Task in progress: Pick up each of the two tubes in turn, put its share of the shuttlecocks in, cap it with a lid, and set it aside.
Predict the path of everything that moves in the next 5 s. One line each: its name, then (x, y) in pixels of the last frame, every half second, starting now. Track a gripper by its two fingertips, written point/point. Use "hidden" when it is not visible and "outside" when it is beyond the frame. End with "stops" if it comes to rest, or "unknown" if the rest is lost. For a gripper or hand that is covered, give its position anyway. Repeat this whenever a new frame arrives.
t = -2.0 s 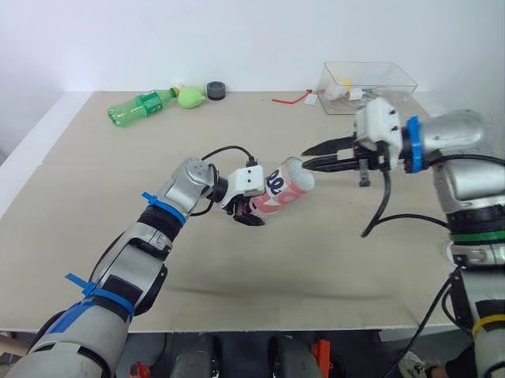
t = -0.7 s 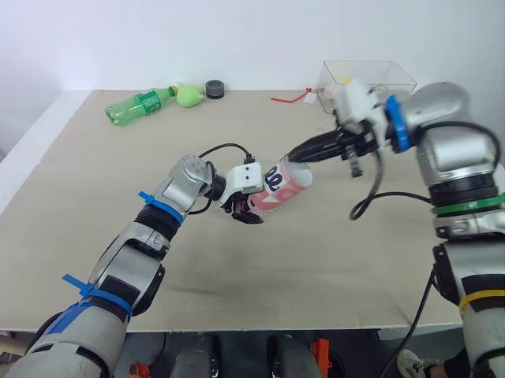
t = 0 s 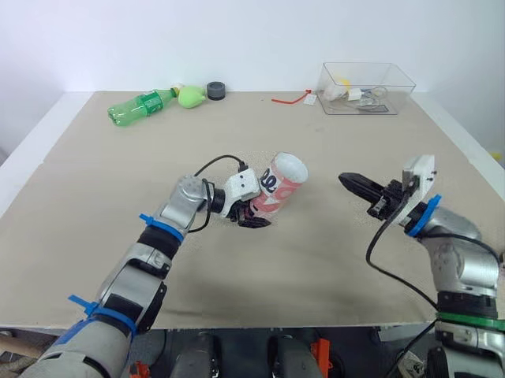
pink patterned tube: (277, 187) (282, 199) (290, 209) (298, 219) (299, 221) (298, 221) (297, 221) (284, 208) (271, 195) (266, 192) (264, 192)
white round lid: hidden hidden hidden (453, 246) (451, 246) (448, 245) (446, 245) (388, 231) (330, 216) (316, 204) (313, 193)
white shuttlecock: (287, 172) (286, 182) (295, 192) (304, 201) (304, 203) (303, 203) (302, 203) (289, 191) (275, 178) (270, 175) (267, 175)
left gripper: (271, 223)/(267, 195) (290, 230)/(278, 206) (298, 241)/(286, 216) (305, 253)/(294, 227) (306, 255)/(295, 229) (306, 255)/(294, 229) (305, 255)/(294, 229) (293, 240)/(280, 216) (280, 226)/(267, 202) (276, 222)/(262, 199) (274, 221)/(260, 199)
right gripper: (339, 178)/(341, 174) (337, 191)/(344, 185) (380, 217)/(396, 207) (424, 244)/(449, 228) (434, 252)/(456, 238) (435, 255)/(451, 245) (436, 259)/(447, 252) (383, 245)/(389, 239) (330, 231)/(332, 226) (317, 218)/(318, 213) (313, 206)/(315, 201)

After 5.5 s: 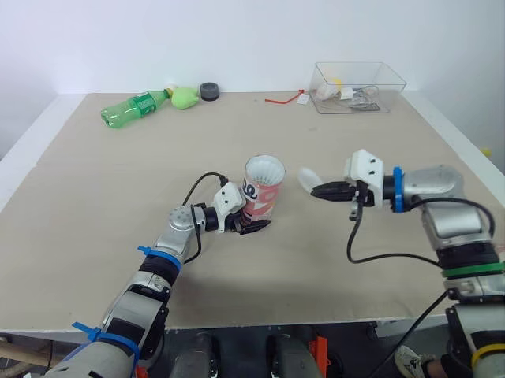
pink patterned tube: (261, 191) (265, 193) (270, 194) (271, 195) (271, 195) (272, 195) (272, 195) (272, 195) (274, 201) (272, 203) (268, 208)
white round lid: (311, 181) (295, 171) (280, 162) (276, 165) (275, 169) (278, 169) (278, 170) (276, 168) (278, 175) (276, 178) (272, 184)
left gripper: (272, 220)/(257, 198) (276, 224)/(263, 201) (280, 228)/(268, 203) (281, 228)/(269, 204) (282, 229)/(269, 204) (283, 229)/(270, 204) (283, 229)/(271, 205) (283, 228)/(271, 204) (283, 234)/(271, 210) (282, 237)/(270, 213) (278, 240)/(266, 216)
right gripper: (310, 194)/(312, 188) (300, 185)/(301, 180) (291, 177)/(289, 172) (289, 180)/(286, 176) (288, 184)/(286, 179) (291, 186)/(289, 181) (292, 185)/(288, 177) (297, 172)/(286, 146) (267, 158)/(267, 154) (264, 178)/(265, 173) (262, 184)/(263, 180)

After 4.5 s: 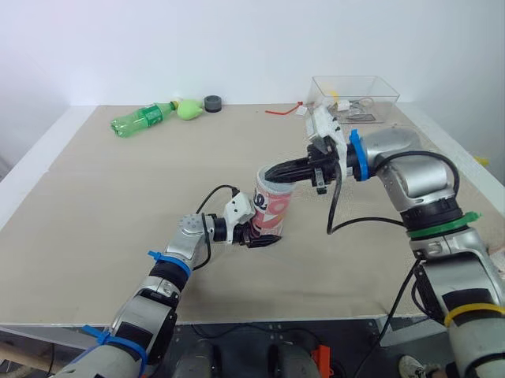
pink patterned tube: (272, 203) (268, 208) (266, 211) (265, 213) (258, 214) (252, 213) (248, 217) (248, 218) (247, 219) (242, 221) (247, 215)
white round lid: (276, 178) (272, 184) (270, 187) (269, 189) (260, 190) (254, 189) (249, 194) (248, 195) (248, 196) (243, 199) (249, 194)
left gripper: (282, 237)/(270, 213) (278, 240)/(266, 216) (277, 241)/(264, 217) (276, 242)/(264, 218) (271, 242)/(257, 218) (268, 241)/(251, 216) (255, 251)/(241, 222) (234, 250)/(220, 221) (224, 260)/(208, 230) (222, 264)/(206, 233) (223, 264)/(207, 233)
right gripper: (264, 178)/(265, 173) (262, 184)/(263, 180) (270, 172)/(271, 169) (280, 157)/(281, 153) (296, 180)/(302, 174) (286, 207)/(300, 192) (283, 231)/(295, 207) (274, 254)/(282, 224) (258, 260)/(266, 229) (244, 259)/(253, 227) (241, 251)/(252, 221)

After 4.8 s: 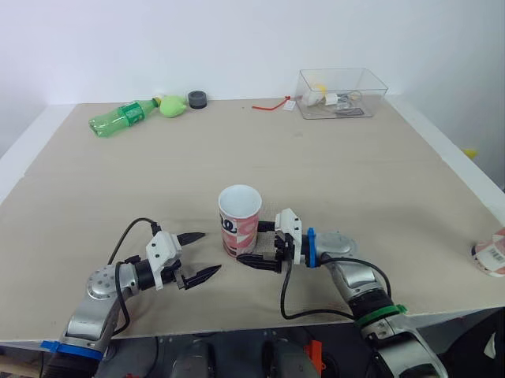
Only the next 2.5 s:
pink patterned tube: (239, 222) (258, 205) (277, 188) (357, 178) (432, 179) (432, 184)
white round lid: (240, 201) (262, 183) (284, 164) (370, 154) (450, 156) (454, 160)
left gripper: (222, 265)/(206, 234) (224, 264)/(209, 233) (227, 263)/(212, 231) (240, 264)/(225, 231) (253, 266)/(239, 232) (252, 265)/(238, 231)
right gripper: (236, 258)/(246, 226) (249, 240)/(262, 214) (262, 221)/(278, 202) (331, 206)/(355, 195) (395, 202)/(426, 197) (390, 212)/(427, 209)

